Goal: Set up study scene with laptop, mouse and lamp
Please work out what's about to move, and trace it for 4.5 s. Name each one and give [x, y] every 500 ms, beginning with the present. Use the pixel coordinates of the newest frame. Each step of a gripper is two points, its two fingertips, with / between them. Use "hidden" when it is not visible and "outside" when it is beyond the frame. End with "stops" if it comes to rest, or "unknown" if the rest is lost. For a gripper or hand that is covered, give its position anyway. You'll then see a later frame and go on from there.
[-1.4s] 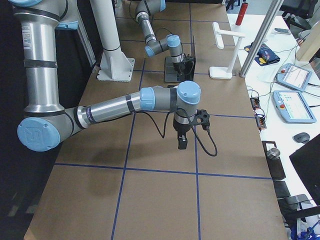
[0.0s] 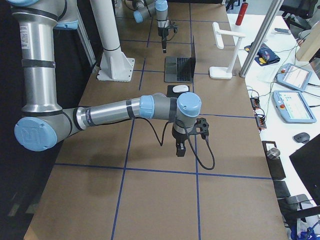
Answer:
robot's left gripper: [166, 47]/[166, 52] [168, 27]/[166, 33] [171, 13]/[168, 19] [174, 2]/[171, 8] outside/[174, 1] outside stops
robot's right gripper: [176, 137]/[178, 154] [173, 151]/[175, 170] [177, 160]/[179, 179] [177, 160]/[178, 179] [176, 155]/[175, 174] stops

